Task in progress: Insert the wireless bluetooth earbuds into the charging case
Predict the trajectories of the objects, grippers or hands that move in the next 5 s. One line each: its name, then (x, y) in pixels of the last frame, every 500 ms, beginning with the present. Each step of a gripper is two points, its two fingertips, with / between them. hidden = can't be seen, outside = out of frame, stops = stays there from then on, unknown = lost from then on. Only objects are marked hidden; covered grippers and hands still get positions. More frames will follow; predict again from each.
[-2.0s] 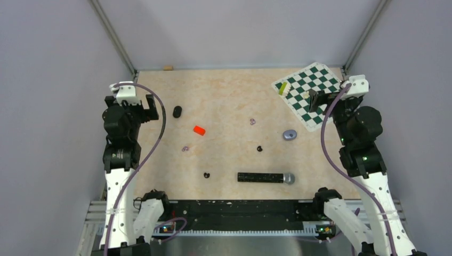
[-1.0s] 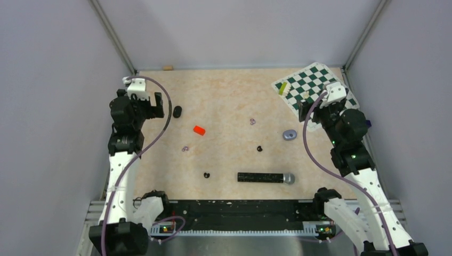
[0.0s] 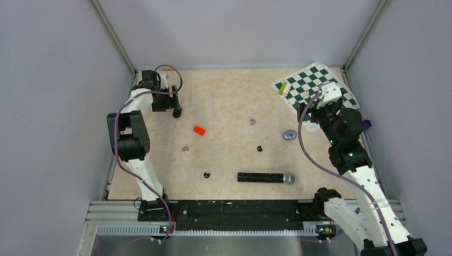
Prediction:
black charging case: (177, 112) (177, 112) (178, 111) (193, 96) (218, 105) (242, 113) (253, 117) (256, 116) (257, 116) (259, 116) (256, 113)
robot's left gripper: (165, 111)/(180, 108) (169, 116)/(182, 114) (173, 115)/(181, 114) (190, 98)/(197, 97) (229, 103)/(236, 105) (246, 116)/(252, 120) (247, 117)/(254, 122) (249, 118)/(255, 123) (247, 115)/(254, 121) (250, 117)/(256, 123) (246, 115)/(259, 129)
robot's right gripper: (296, 101)/(321, 92) (296, 102)/(320, 92) (296, 102)/(320, 92) (282, 107)/(302, 96) (260, 97)/(272, 92) (252, 114)/(261, 110) (254, 110)/(261, 108) (255, 109)/(261, 109) (255, 112)/(260, 113) stops

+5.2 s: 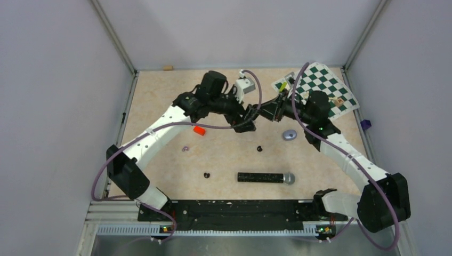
black charging case: (254, 112) (254, 122) (254, 130) (255, 129) (255, 127) (250, 125) stops
robot's left gripper: (245, 114)/(255, 128) (246, 124)/(249, 133) (254, 132)/(255, 137) (254, 132)/(254, 135) (253, 130)/(254, 133) (247, 124)/(249, 126) stops
robot's right gripper: (254, 108)/(256, 107) (256, 124)/(257, 121) (255, 128)/(256, 124) (255, 129)/(256, 126) (259, 124)/(263, 114) (266, 118)/(270, 110) (258, 122)/(261, 115) (255, 123)/(257, 118) (254, 124)/(256, 119) (254, 123)/(255, 122) (253, 125)/(254, 123)

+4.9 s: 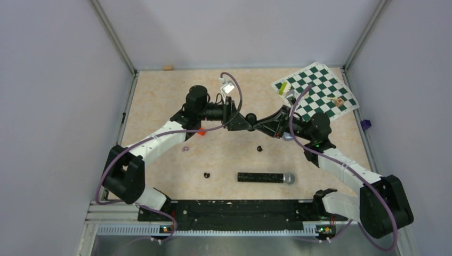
black charging case: (251, 122) (250, 124) (252, 131) (249, 136) (249, 136) (250, 137) (250, 138) (251, 139) (252, 139) (232, 123) (209, 117)
robot's left gripper: (249, 123)/(252, 127) (244, 121)/(247, 135) (243, 132)/(243, 146) (250, 142)/(249, 149) (250, 141)/(250, 147) (250, 139)/(250, 147) (250, 139)/(251, 147) (250, 142)/(251, 146) (251, 141)/(251, 146) (238, 125)/(239, 129) (210, 120)/(212, 124)
robot's right gripper: (254, 124)/(254, 122) (253, 126)/(254, 125) (256, 133)/(256, 131) (253, 138)/(254, 135) (253, 137)/(254, 135) (253, 137)/(254, 135) (253, 139)/(254, 137) (254, 141)/(254, 139) (258, 137)/(261, 129) (259, 128)/(268, 109) (257, 128)/(267, 113)

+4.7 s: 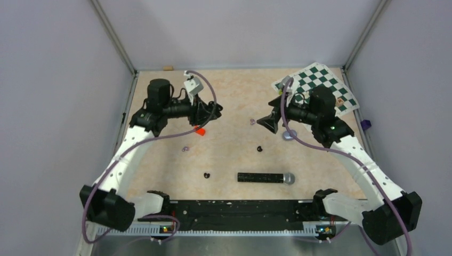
black charging case: (215, 110) (205, 122) (202, 132) (201, 133) stops
robot's left gripper: (215, 112)/(217, 117) (205, 124)/(208, 129) (202, 135)/(204, 139) (201, 136)/(203, 140) (200, 134)/(202, 139) stops
robot's right gripper: (258, 120)/(268, 103) (259, 134)/(268, 120) (259, 143)/(264, 135) (255, 150)/(259, 143) (252, 157)/(256, 151) (254, 156)/(258, 150) (256, 153)/(259, 147) (258, 149)/(261, 145) (254, 150)/(257, 145) (256, 151)/(259, 146) (255, 154)/(257, 149)

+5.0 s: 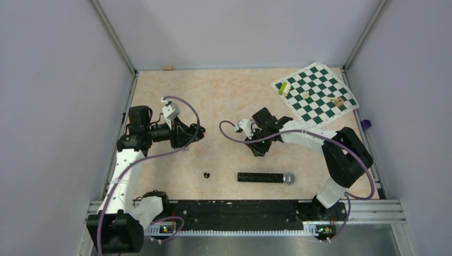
robot's right gripper: (255, 155)/(257, 150) (259, 154)/(261, 149) (261, 152)/(263, 147) (260, 151)/(262, 145) (260, 150)/(263, 143) (259, 150)/(262, 144) (259, 150)/(262, 144) (260, 147)/(262, 143) (261, 146)/(262, 142) stops

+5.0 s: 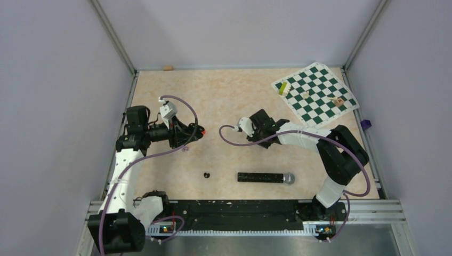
black charging case: (196, 131) (196, 131) (196, 131) (196, 131) (202, 128) (218, 118) (227, 129) (232, 137) (235, 142) stops
black earbud: hidden hidden hidden hidden hidden (242, 114) (239, 128) (238, 138) (237, 141) stops
robot's left gripper: (196, 133)/(198, 137) (196, 133)/(198, 137) (196, 133)/(198, 137) (196, 133)/(198, 137) (203, 130)/(204, 134) (218, 121)/(219, 124) (227, 127)/(227, 132) (231, 142)/(230, 146) (235, 147)/(234, 151) stops
robot's right gripper: (262, 144)/(264, 140) (262, 143)/(264, 139) (262, 140)/(263, 138) (262, 140)/(262, 139) (255, 126)/(255, 125) (244, 112)/(244, 112) (244, 122)/(244, 121) (239, 137)/(239, 136) (237, 140)/(237, 139) stops

